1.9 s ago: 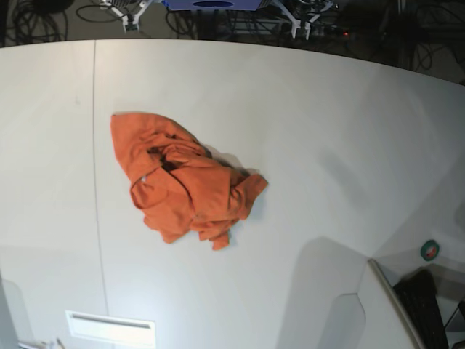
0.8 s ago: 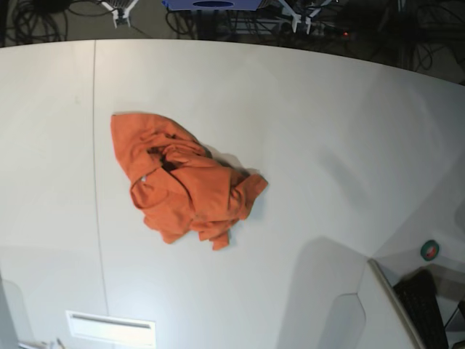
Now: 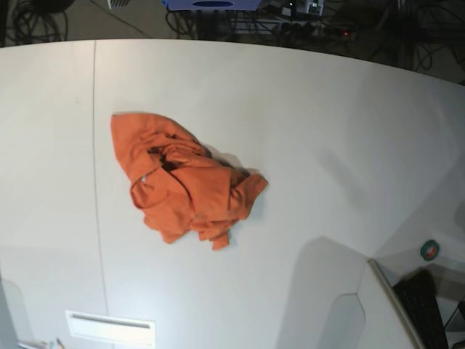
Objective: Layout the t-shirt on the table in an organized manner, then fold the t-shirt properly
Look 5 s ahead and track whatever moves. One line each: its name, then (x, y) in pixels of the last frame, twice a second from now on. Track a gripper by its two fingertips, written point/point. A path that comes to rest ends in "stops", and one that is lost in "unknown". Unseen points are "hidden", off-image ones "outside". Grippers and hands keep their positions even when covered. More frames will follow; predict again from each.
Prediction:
orange t-shirt: (185, 180) (185, 180) (185, 180) (185, 180) (185, 180) (185, 180) (185, 180) (185, 180) (185, 180) (184, 179) (193, 187)
robot's left gripper: outside outside (323, 43)/(323, 43) (333, 98)/(304, 94) (339, 137)/(310, 133) (342, 131)/(314, 129) (342, 139)/(314, 137) (332, 141)/(304, 138) (298, 163)/(271, 159) (267, 196)/(245, 196) (341, 181)/(340, 181)
robot's right gripper: outside outside (113, 80)/(113, 80) (110, 142)/(110, 142) (154, 163)/(153, 163) (156, 166)/(156, 166) (170, 152)/(152, 147) (131, 155)/(106, 148) (130, 137)/(98, 129) (120, 133)/(109, 130) (109, 133)/(107, 133)

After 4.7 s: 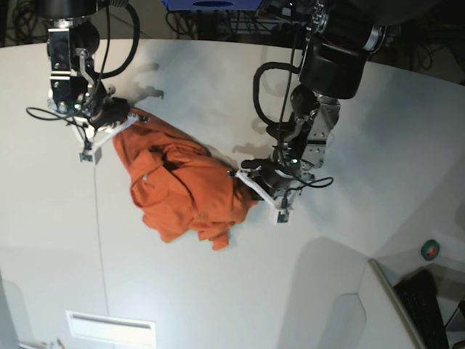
orange t-shirt: (183, 179) (200, 193) (216, 207) (222, 214) (214, 211) (212, 204) (213, 204) (213, 204) (213, 204) (181, 203) (129, 205)
robot's left gripper: (259, 195)/(258, 195) (357, 175)/(356, 175) (361, 243)/(360, 243) (296, 340)/(295, 340) (220, 348)/(204, 348) (339, 275)/(317, 281) (424, 151)/(406, 160) (431, 129)/(402, 143) (429, 130)/(400, 144) (431, 131)/(402, 144) (388, 142)/(355, 148)
robot's right gripper: (116, 126)/(115, 126) (105, 135)/(103, 135) (83, 223)/(80, 222) (132, 144)/(130, 144) (173, 110)/(171, 110) (165, 126)/(138, 128) (223, 184)/(196, 191) (220, 191)/(187, 199) (198, 201)/(197, 201) (71, 275)/(70, 275) (1, 274)/(0, 273)

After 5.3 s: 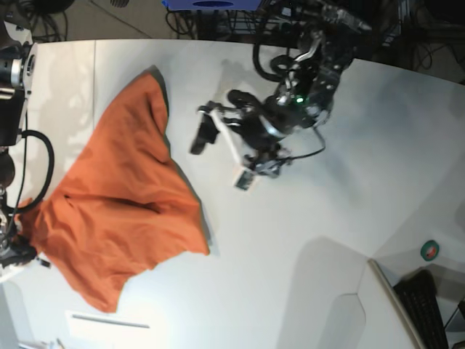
orange t-shirt: (118, 203) (118, 203) (146, 220) (185, 209) (195, 207) (196, 207) (196, 207) (196, 207) (196, 207) (196, 207) (200, 212)
robot's left gripper: (235, 168)/(198, 150) (135, 104)/(135, 104) (239, 166)/(239, 166) (328, 183)/(328, 183) (316, 185)/(316, 185) (381, 167)/(341, 174) (359, 156)/(333, 172) (348, 168)/(337, 177) (341, 166)/(340, 167) (342, 166)/(341, 166) (323, 212)/(322, 212)
robot's right gripper: (17, 264)/(16, 264) (21, 253)/(20, 253) (41, 232)/(40, 232) (71, 174)/(71, 174) (63, 188)/(62, 187) (89, 176)/(70, 172) (93, 150)/(72, 145) (85, 138)/(63, 124) (100, 145)/(79, 133) (97, 138)/(96, 137) (74, 191)/(73, 191)

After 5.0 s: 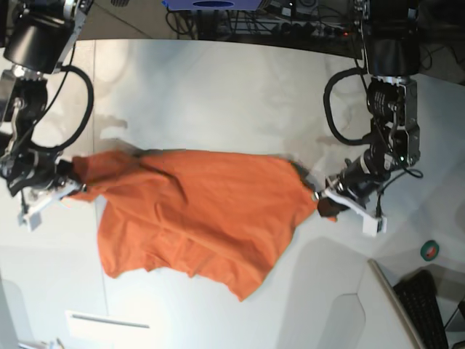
orange t-shirt: (200, 212) (131, 269) (80, 334) (122, 289) (165, 243) (183, 217) (185, 204) (188, 191) (189, 194) (185, 205) (185, 208)
robot's left gripper: (323, 212)/(322, 212) (283, 344)/(282, 345) outside (295, 249)/(293, 249) (316, 184)/(315, 184) (318, 163)/(317, 163) (327, 148)/(325, 148) (344, 146)/(343, 146) (333, 175)/(332, 176) (333, 190)/(332, 191) (337, 193)/(336, 194)
robot's right gripper: (74, 191)/(73, 191) (15, 305)/(14, 305) outside (65, 216)/(64, 216) (69, 148)/(68, 148) (68, 134)/(67, 134) (71, 110)/(70, 110) (72, 92)/(72, 92) (74, 150)/(74, 150) (67, 184)/(67, 183) (77, 189)/(76, 188)

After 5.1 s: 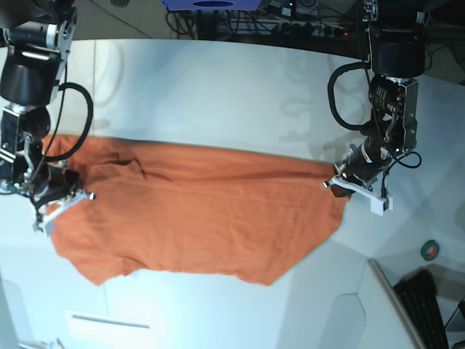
orange t-shirt: (185, 208) (185, 208) (185, 209) (185, 209) (186, 209) (186, 209) (186, 209) (186, 209) (182, 218) (176, 229) (173, 273)
robot's left gripper: (337, 194)/(336, 194) (337, 196)/(336, 197) (334, 206)/(333, 207) (363, 201)/(340, 221) (363, 154)/(341, 178) (357, 165)/(338, 191) (357, 164)/(338, 190) (350, 174)/(338, 195) (325, 178)/(324, 179) (337, 216)/(336, 217) (317, 336)/(316, 337)
robot's right gripper: (77, 196)/(76, 196) (76, 202)/(76, 202) (79, 199)/(78, 198) (70, 205)/(51, 194) (68, 160)/(47, 142) (62, 153)/(54, 129) (62, 164)/(56, 140) (62, 157)/(57, 140) (64, 143)/(63, 142) (43, 173)/(43, 172) (14, 285)/(13, 283)

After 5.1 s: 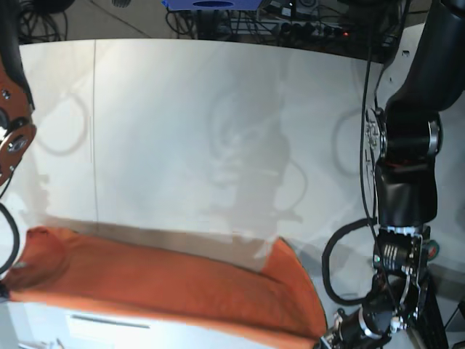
orange t-shirt: (173, 285) (138, 314) (173, 225) (189, 174) (197, 141) (202, 130) (204, 127) stops
robot's left gripper: outside outside (311, 224)/(309, 224) (350, 133)/(349, 134) (359, 109)/(358, 110) (364, 102)/(363, 103) (397, 84)/(373, 102) (423, 140)/(414, 148) (401, 174)/(400, 175) (416, 166)/(392, 182) (393, 207)/(364, 219)
robot's right gripper: (1, 299)/(1, 298) outside (39, 163)/(38, 162) (47, 106)/(46, 106) (56, 71)/(55, 70) (60, 61)/(59, 60) (49, 74)/(34, 55) (35, 189)/(15, 175) (70, 221)/(41, 212) (93, 210)/(63, 202) (83, 203)/(82, 202)

